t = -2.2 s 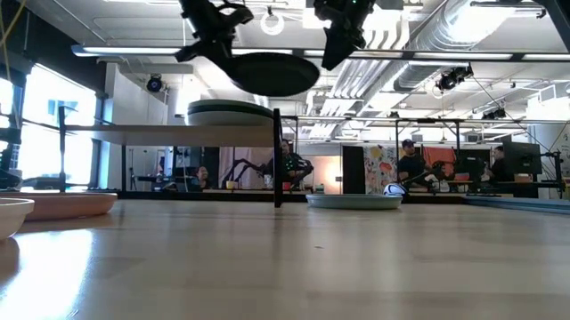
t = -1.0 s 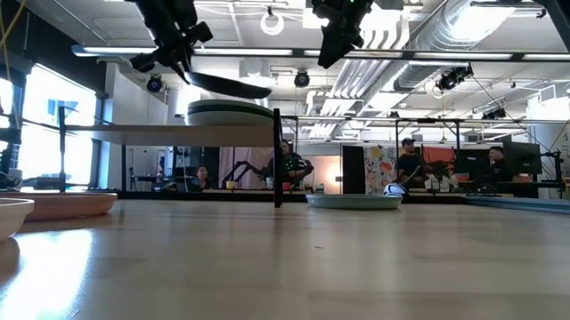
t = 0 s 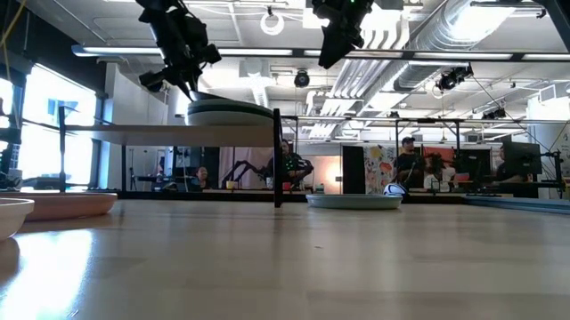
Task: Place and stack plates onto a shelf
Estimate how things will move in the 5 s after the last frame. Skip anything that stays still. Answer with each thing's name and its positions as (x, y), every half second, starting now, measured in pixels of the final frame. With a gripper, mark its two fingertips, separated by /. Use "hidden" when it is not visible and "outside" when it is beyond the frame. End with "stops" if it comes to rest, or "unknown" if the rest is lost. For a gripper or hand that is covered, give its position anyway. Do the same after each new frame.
robot's left gripper: (194, 102)/(195, 101) (194, 102)/(199, 100) (181, 101)/(188, 99) (173, 103)/(179, 101) (168, 108)/(175, 107) (176, 116)/(183, 116) (176, 109)/(182, 108) (167, 88)/(173, 86) (171, 71)/(177, 68) (160, 52)/(166, 49) (94, 28)/(99, 24)
robot's right gripper: (321, 65)/(325, 67) (321, 65)/(325, 67) (321, 65)/(326, 67) (325, 67)/(329, 70) (325, 67)/(329, 70) (325, 67)/(329, 70) (326, 67)/(330, 70) (337, 70)/(342, 74) (356, 70)/(359, 75) (352, 63)/(354, 68) (347, 49)/(352, 56)

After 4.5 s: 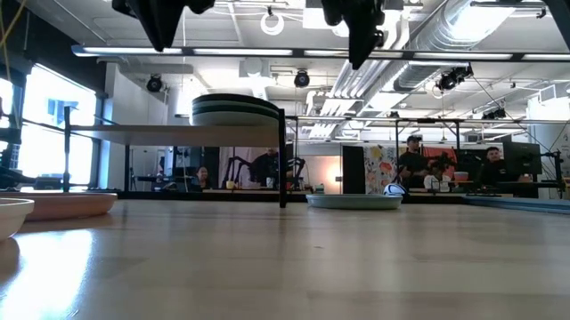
orange plate: (50, 204) (50, 204) (50, 204) (50, 204) (50, 204) (52, 200) (61, 179) (63, 175) (59, 199) (56, 205) (47, 199)
robot's left gripper: (160, 52)/(166, 49) (94, 28)/(99, 24) (7, 89)/(15, 87) (23, 152)/(33, 149) (19, 179)/(30, 176) (26, 189)/(36, 187) (17, 210)/(28, 209) (16, 209)/(26, 209) (6, 200)/(15, 200) outside/(3, 210) (8, 207)/(9, 207)
robot's right gripper: (352, 63)/(354, 68) (347, 49)/(352, 56) (349, 30)/(353, 39) (347, 18)/(352, 28) (345, 16)/(350, 27) (344, 18)/(349, 29) (343, 18)/(348, 28) (340, 17)/(345, 28) stops

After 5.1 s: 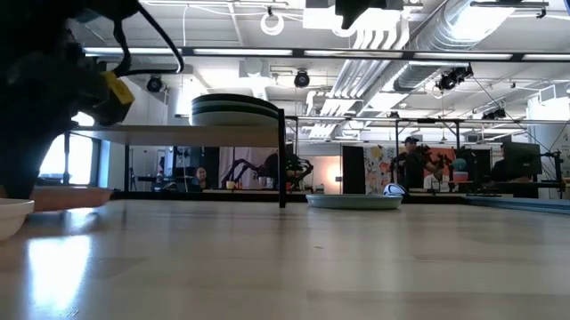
orange plate: (45, 198) (43, 127) (64, 74) (112, 64) (136, 77) (138, 89) (141, 100) (143, 111) (144, 115) (144, 118) (143, 123)
robot's left gripper: (12, 200)/(13, 200) (25, 117)/(25, 117) (51, 26)/(51, 26) (119, 36)/(119, 36) (146, 60)/(146, 60) (141, 78)/(141, 78) (152, 84)/(152, 84) (155, 97)/(155, 97) (153, 110)/(153, 110) (158, 112)/(158, 112) (160, 112)/(162, 111)
robot's right gripper: (339, 17)/(344, 27) (339, 17)/(343, 27) (338, 26)/(340, 34) (337, 51)/(340, 56) (344, 67)/(347, 70) (346, 72)/(349, 74) stops

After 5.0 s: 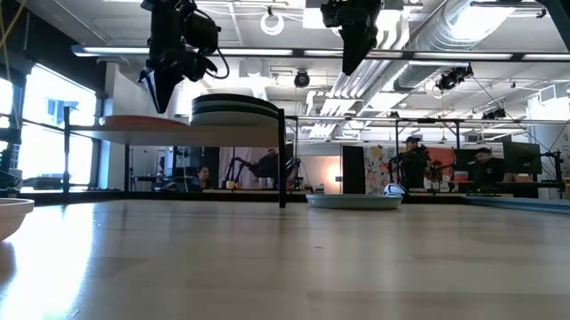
pale green plate: (354, 201) (354, 201) (354, 201) (354, 201) (354, 201) (354, 201) (354, 201) (354, 201) (353, 197) (356, 188) (365, 172)
robot's left gripper: (160, 112)/(162, 111) (155, 86)/(157, 85) (153, 58)/(154, 55) (152, 54)/(153, 52) (159, 54)/(160, 51) (162, 54)/(163, 51) (162, 55)/(163, 52) (162, 57)/(163, 54) (163, 59)/(164, 57) (166, 65)/(167, 63) (163, 66)/(163, 65)
robot's right gripper: (345, 72)/(347, 74) (350, 70)/(352, 74) (346, 57)/(346, 65) (370, 128)/(369, 134) (373, 178)/(367, 181) (369, 201)/(364, 200) (362, 202)/(358, 201) (366, 211)/(363, 209) (362, 200)/(362, 200) (360, 180)/(360, 180) (365, 152)/(365, 152)

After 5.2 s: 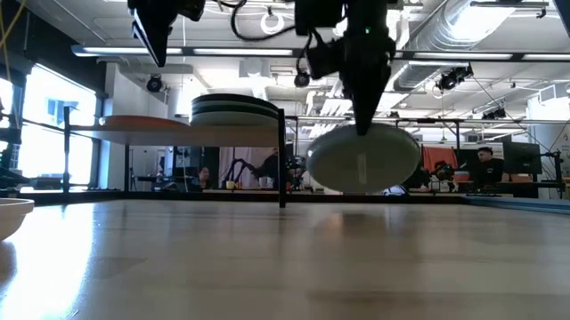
pale green plate: (363, 158) (342, 114) (289, 68) (249, 40) (244, 37) (246, 37) (247, 37) (248, 37) (211, 34) (180, 35) (171, 53)
robot's left gripper: (162, 67)/(162, 64) (158, 62)/(164, 57) (158, 59)/(166, 54) (157, 53)/(165, 48) (165, 57)/(175, 51) (185, 68)/(196, 62) (186, 72)/(193, 68) (189, 71)/(190, 71) (169, 72)/(170, 72) (152, 58)/(152, 58) (140, 57)/(140, 57)
robot's right gripper: (361, 135)/(361, 135) (349, 74)/(349, 74) (312, 23)/(312, 23) (281, 8)/(281, 8) (286, 7)/(286, 7) (295, 15)/(295, 15) (298, 21)/(298, 21) (301, 22)/(299, 23) (311, 22)/(302, 32) (315, 26)/(310, 39) (317, 57)/(316, 64)

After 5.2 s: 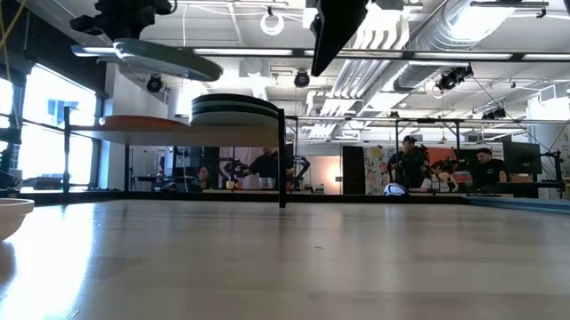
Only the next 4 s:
pale green plate: (167, 60) (152, 76) (142, 82) (150, 98) (151, 104) (143, 107) (149, 108) (146, 116) (146, 118)
robot's left gripper: (133, 62)/(133, 62) (113, 69)/(113, 69) (99, 71)/(99, 71) (108, 84)/(109, 84) (111, 94)/(111, 94) (103, 93)/(104, 93) (111, 94)/(113, 95) (110, 97)/(115, 98) (125, 97)/(129, 97)
robot's right gripper: (318, 71)/(315, 75) (321, 98)/(318, 98) (329, 110)/(326, 110) (333, 113)/(331, 113) stops

